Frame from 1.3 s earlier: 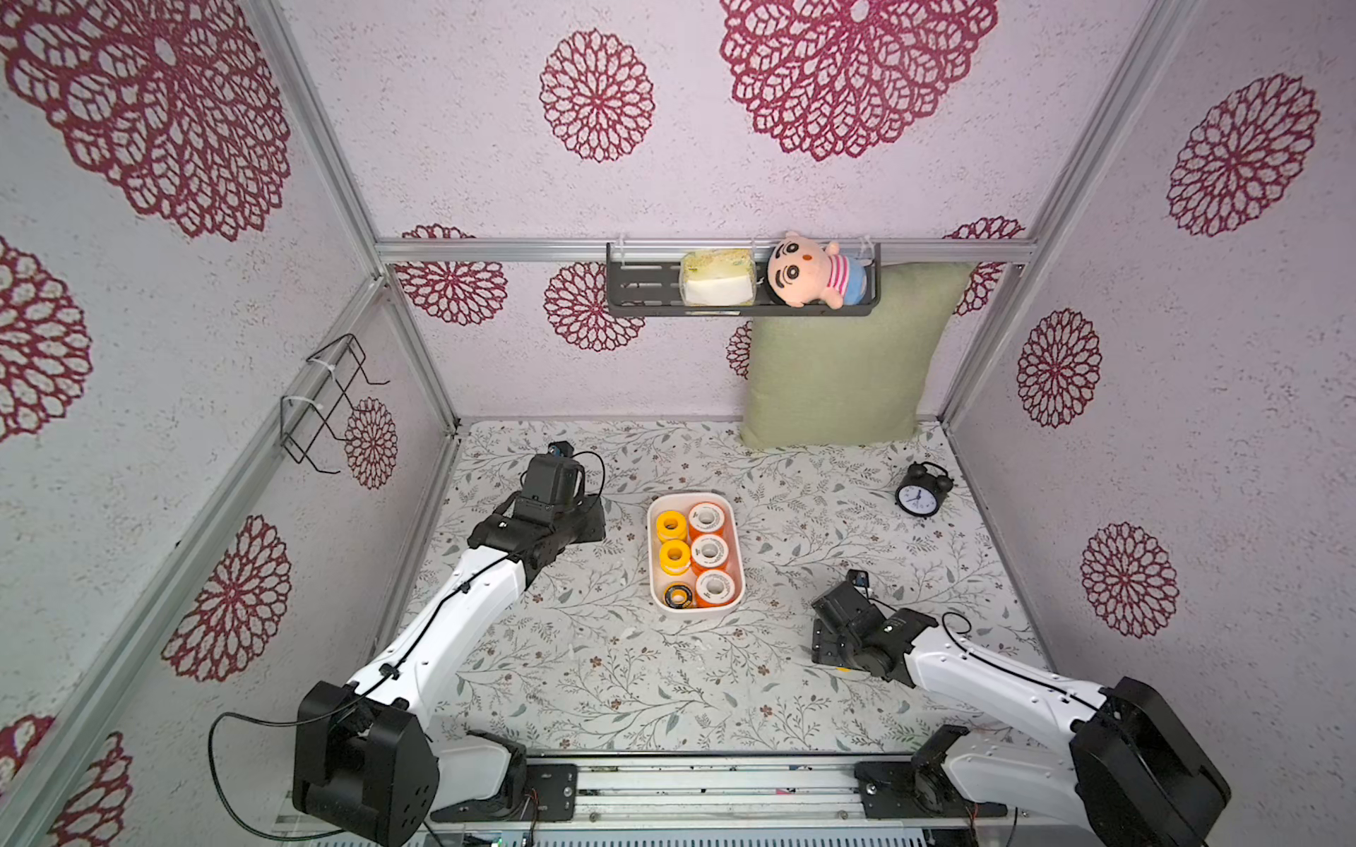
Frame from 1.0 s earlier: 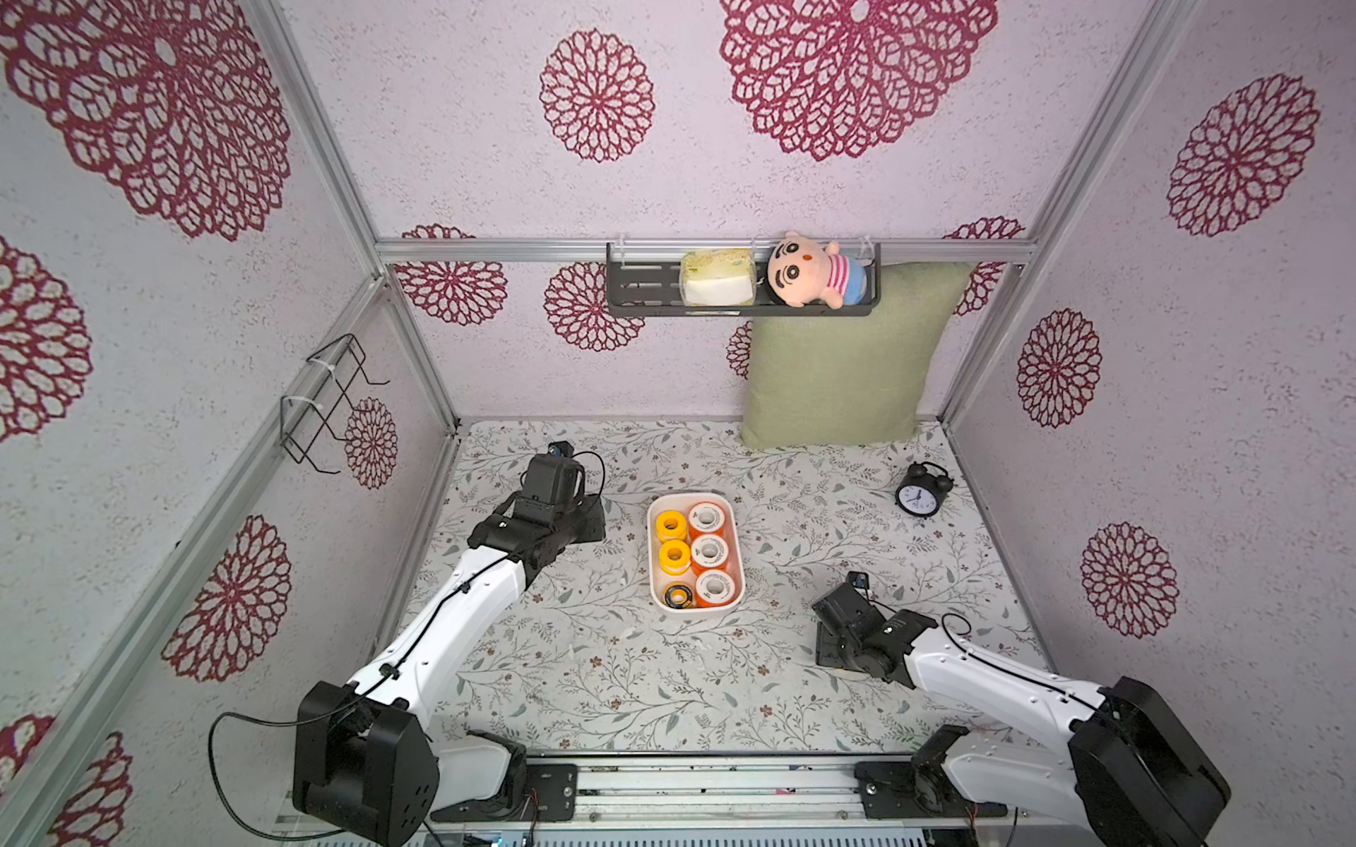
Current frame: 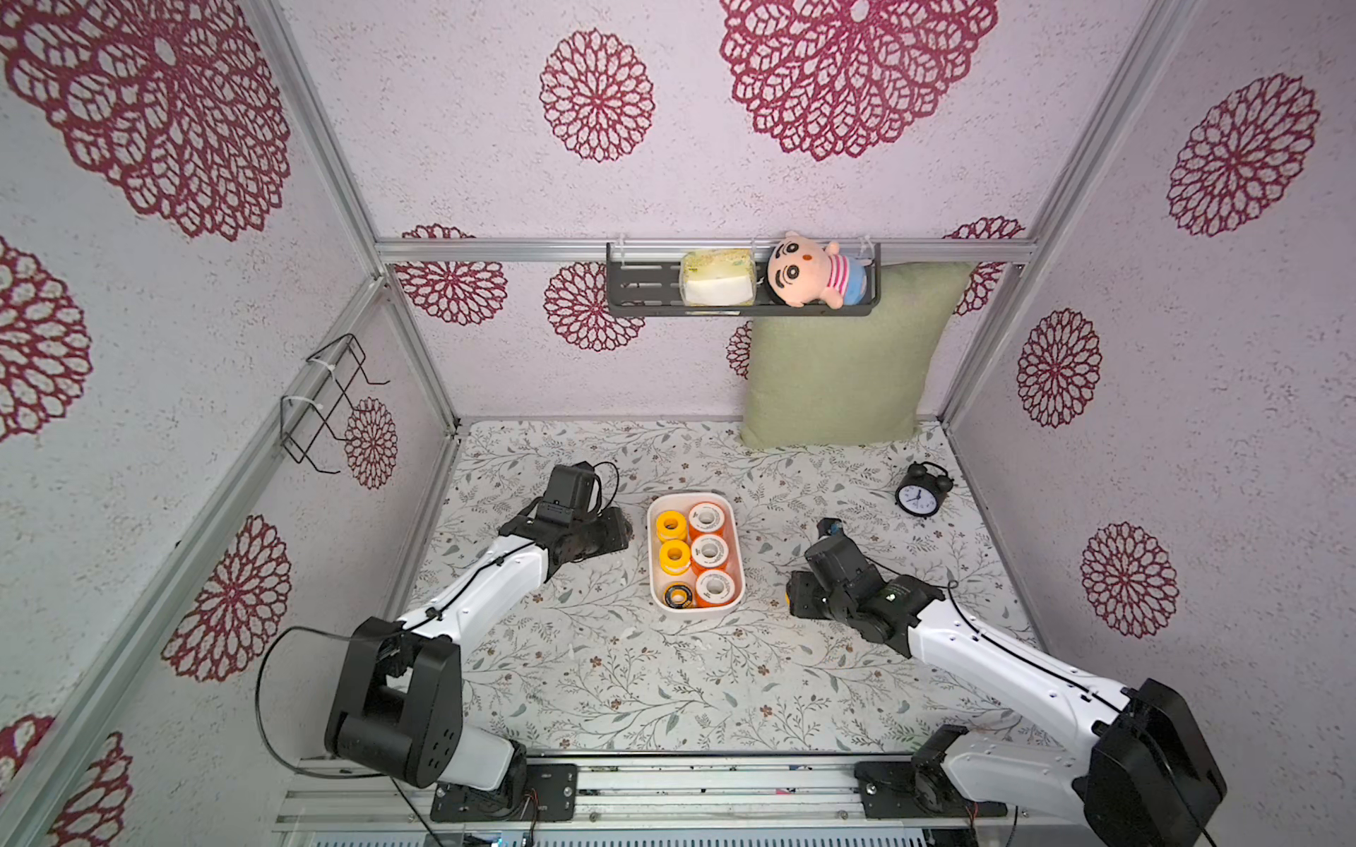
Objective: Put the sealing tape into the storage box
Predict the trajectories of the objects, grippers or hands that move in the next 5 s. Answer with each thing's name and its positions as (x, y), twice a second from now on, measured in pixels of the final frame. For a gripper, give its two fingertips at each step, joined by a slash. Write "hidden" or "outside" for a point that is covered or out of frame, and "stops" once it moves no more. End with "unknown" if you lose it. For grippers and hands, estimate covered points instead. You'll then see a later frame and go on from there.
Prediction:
yellow sealing tape roll: (803, 597) (748, 573) (705, 578) (670, 585) stops
robot's left gripper: (612, 534)/(630, 529) (637, 552)/(649, 548) (646, 551)/(654, 548) (650, 551)/(654, 549) (650, 551)/(654, 549) (650, 551)/(655, 549) (650, 551)/(655, 549) (650, 551)/(655, 549) (650, 551)/(656, 549) (632, 532)/(655, 527) (541, 507)/(589, 500)
robot's right gripper: (789, 590)/(819, 592) (736, 566)/(764, 563) (676, 572)/(702, 563) (656, 585)/(682, 573) (658, 590)/(684, 577) (661, 589)/(688, 576) (661, 587)/(688, 574) (661, 589)/(692, 574) (657, 584)/(690, 569) (698, 547)/(735, 540) (800, 522)/(853, 527)

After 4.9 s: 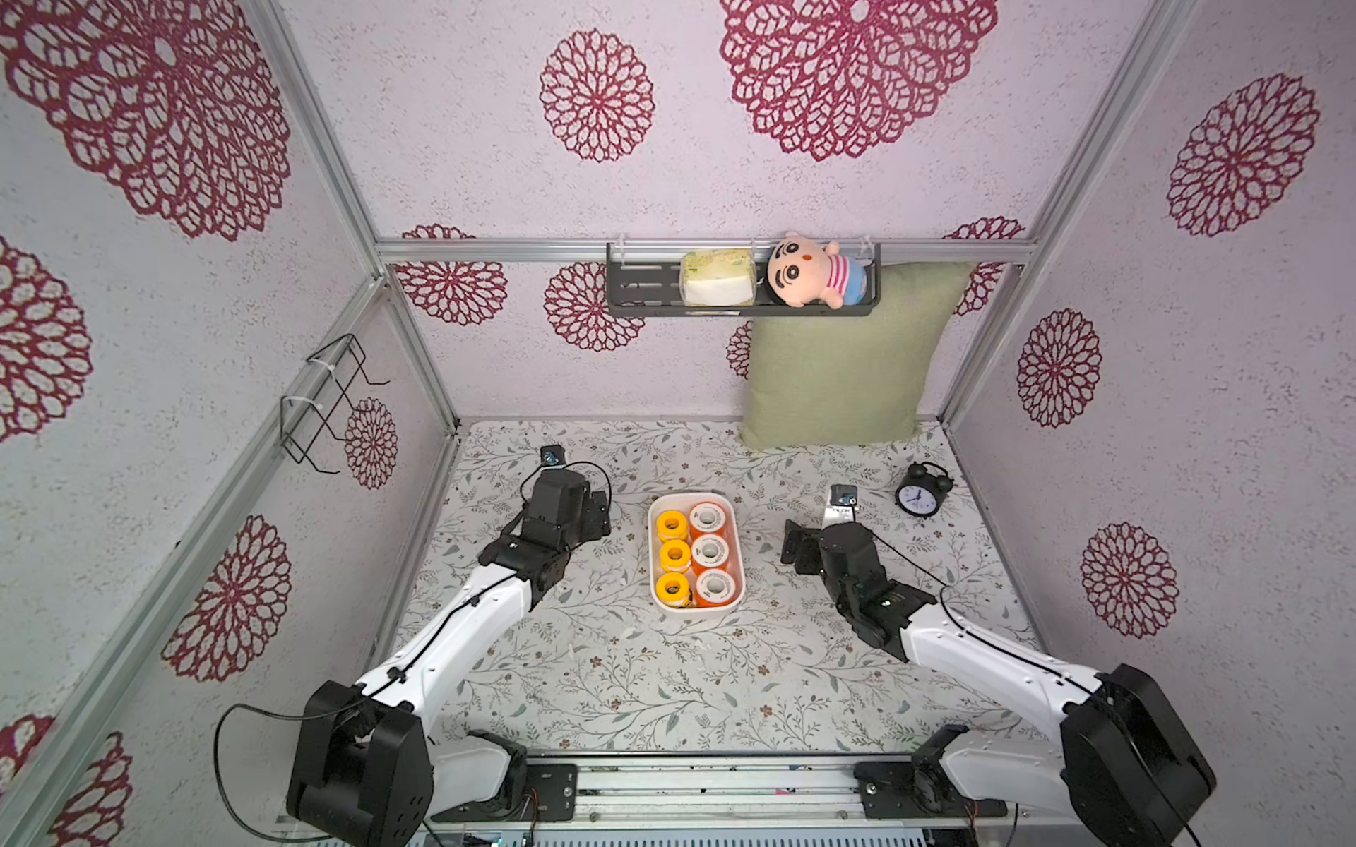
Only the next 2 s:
robot's left gripper: (555, 506)/(599, 500) (481, 508)/(538, 495) (449, 523)/(503, 506) (460, 519)/(512, 506) (476, 531)/(526, 521)
robot's right gripper: (786, 524)/(836, 527) (860, 525)/(917, 541) (889, 535)/(946, 553) (880, 530)/(936, 539) (873, 530)/(928, 536)

